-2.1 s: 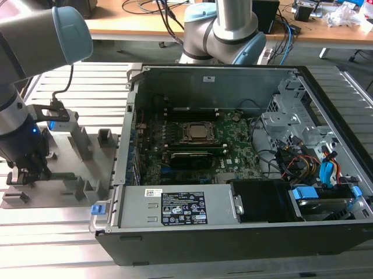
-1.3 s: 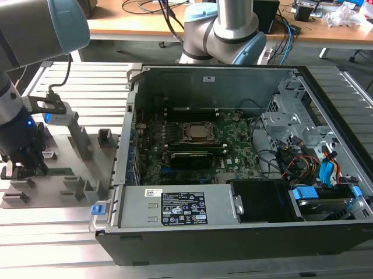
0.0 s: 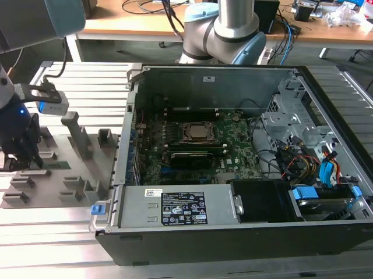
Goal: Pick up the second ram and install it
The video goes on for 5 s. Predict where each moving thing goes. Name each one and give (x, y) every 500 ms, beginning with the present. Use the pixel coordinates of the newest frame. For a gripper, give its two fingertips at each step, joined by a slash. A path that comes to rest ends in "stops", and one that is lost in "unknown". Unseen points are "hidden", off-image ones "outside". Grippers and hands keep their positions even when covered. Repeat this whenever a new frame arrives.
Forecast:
green RAM stick: (38, 166) (36, 163) (33, 160) (31, 156) (29, 153) (25, 149) (22, 144) (19, 140) (16, 135) (12, 130) (8, 125)
gripper: (36, 167)/(36, 169) (34, 164)/(34, 166) (32, 161)/(32, 163) (30, 157)/(29, 159) (28, 155)/(27, 156) (25, 150)/(24, 152) (21, 145)/(20, 146) (19, 141)/(18, 142) (15, 136)/(14, 137) (11, 130)/(10, 131) (8, 124)/(7, 126)

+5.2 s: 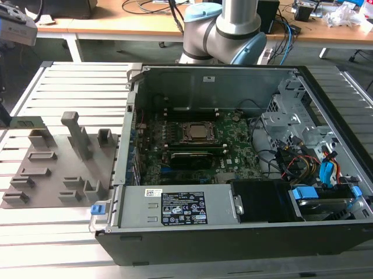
green RAM stick: (6, 123) (4, 116) (2, 110) (2, 103) (2, 96) (1, 90) (1, 81) (1, 71) (1, 62) (1, 54) hidden
gripper: (6, 122)/(5, 124) (3, 117)/(2, 119) outside outside outside outside outside outside outside outside outside

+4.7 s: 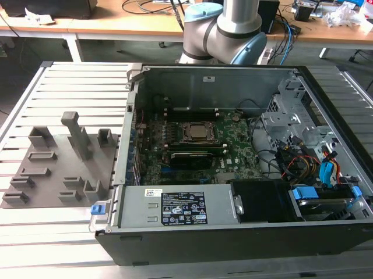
green RAM stick: (1, 51) hidden hidden hidden hidden hidden (1, 19) (10, 30) (31, 39) (55, 49) (76, 60)
gripper: outside outside outside outside outside outside outside (8, 32)/(7, 33) (44, 41)/(43, 43) (66, 50)/(65, 51) (86, 60)/(85, 62)

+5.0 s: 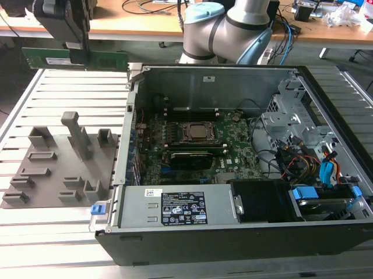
green RAM stick: (76, 60) (95, 71) (110, 80) (119, 88) (128, 96) (132, 100) (140, 102) (153, 104) (164, 108) (172, 111) (178, 115)
gripper: (86, 60)/(85, 62) (106, 72)/(105, 74) (122, 86)/(122, 87) (126, 96)/(126, 98) (132, 98)/(132, 100) (137, 100)/(137, 101) (141, 100)/(141, 102) (159, 102)/(159, 104) (168, 105)/(168, 107) (176, 109)/(176, 111) (181, 112)/(181, 114)

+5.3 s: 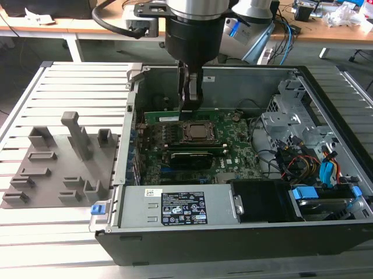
green RAM stick: (182, 117) (187, 121) (190, 126) (192, 131) (193, 135) (194, 137) (198, 137) (200, 136) (201, 128) stops
gripper: (185, 115)/(185, 117) (191, 120)/(191, 122) (193, 124)/(194, 126) (195, 129)/(195, 131) (196, 134)/(196, 135) (197, 137)/(198, 138) (201, 135)/(202, 137) (205, 134)/(205, 136) (204, 128)/(204, 129) stops

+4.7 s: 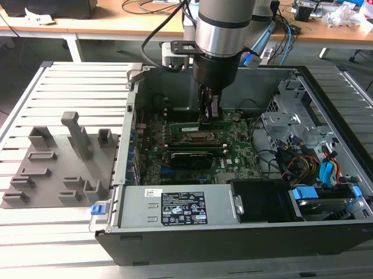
green RAM stick: (201, 127) (201, 128) (200, 129) (200, 131) (200, 133) (200, 134) (199, 135) stops
gripper: (204, 126)/(204, 128) (204, 126)/(204, 128) (203, 129)/(204, 130) (203, 130)/(203, 131) (203, 132)/(203, 133) (203, 133)/(203, 134) (202, 134)/(203, 135) (202, 134)/(202, 135) (202, 135)/(202, 136) stops

